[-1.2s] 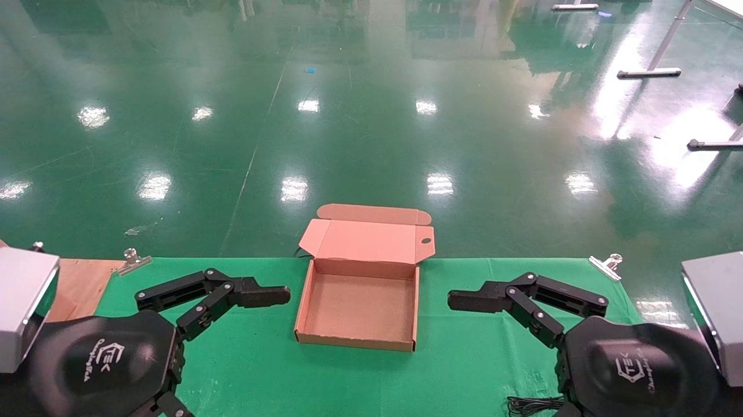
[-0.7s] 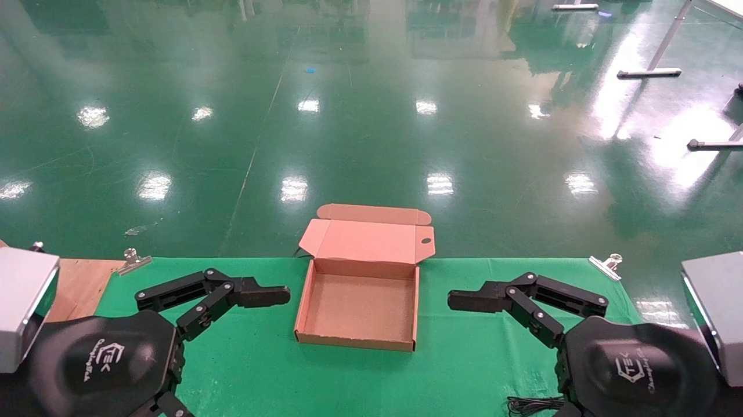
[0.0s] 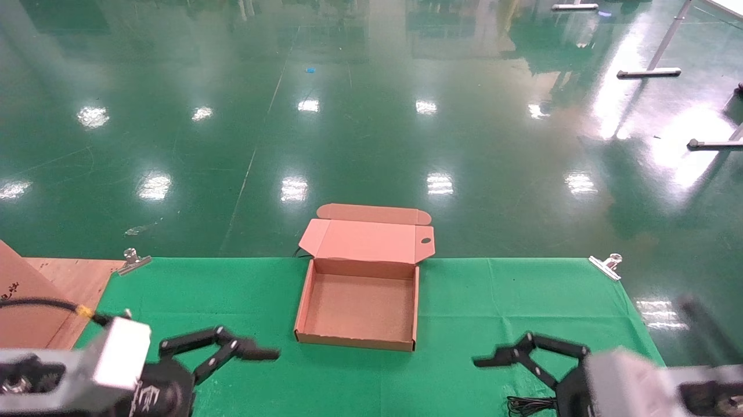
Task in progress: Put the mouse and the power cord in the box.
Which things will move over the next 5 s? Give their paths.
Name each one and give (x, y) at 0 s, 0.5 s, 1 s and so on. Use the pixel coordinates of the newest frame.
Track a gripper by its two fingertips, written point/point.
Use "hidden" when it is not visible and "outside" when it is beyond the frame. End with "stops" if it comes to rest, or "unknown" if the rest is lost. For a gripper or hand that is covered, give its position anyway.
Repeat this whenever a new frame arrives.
black wired mouse: (555, 411) (555, 411) (555, 411) (555, 411) (555, 411) (555, 411) (566, 397) (580, 379) (464, 293) (413, 232) (401, 221)
bundled black power cord: hidden hidden hidden hidden hidden hidden hidden (160, 371) (225, 263) (274, 199) (311, 219)
robot's left gripper: outside/(266, 368) outside/(193, 396) outside/(153, 409) outside outside outside outside (138, 399)/(142, 386) (201, 268)/(204, 257) (251, 200)/(254, 188) (294, 214)/(296, 203)
robot's right gripper: outside/(482, 397) outside/(537, 406) outside/(536, 385) outside/(538, 383) outside/(544, 384) outside/(544, 392) outside/(546, 406) (532, 374)/(530, 370) (470, 271)/(469, 267) (411, 199)/(410, 195) (412, 195)/(411, 191)

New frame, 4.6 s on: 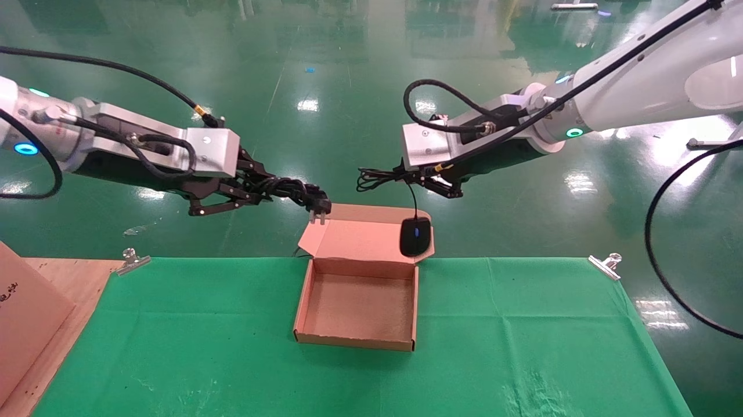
black wired mouse: (407, 222) (399, 221) (430, 235) (438, 253) (421, 251) (392, 260) (351, 273) (325, 290) (340, 297) (348, 302) (351, 304)
bundled black power cord: (282, 190) (318, 226) (341, 212) (362, 286) (361, 293) stops
robot's left gripper: (259, 202)/(261, 190) (304, 215)/(305, 204) (335, 233)/(334, 224) (352, 285)/(353, 276) (352, 293)/(354, 282) (333, 281)/(332, 257) (244, 280)/(232, 241) (190, 298)/(171, 255) (187, 298)/(168, 255) (189, 297)/(170, 254) (212, 289)/(192, 244)
robot's right gripper: (408, 197)/(407, 193) (415, 193)/(414, 189) (428, 200)/(428, 196) (431, 218)/(430, 215) (426, 221)/(426, 217) (401, 225)/(401, 221) (356, 243)/(355, 240) (330, 259)/(330, 255) (362, 279)/(362, 276) (365, 284)/(364, 276) (357, 320)/(358, 296)

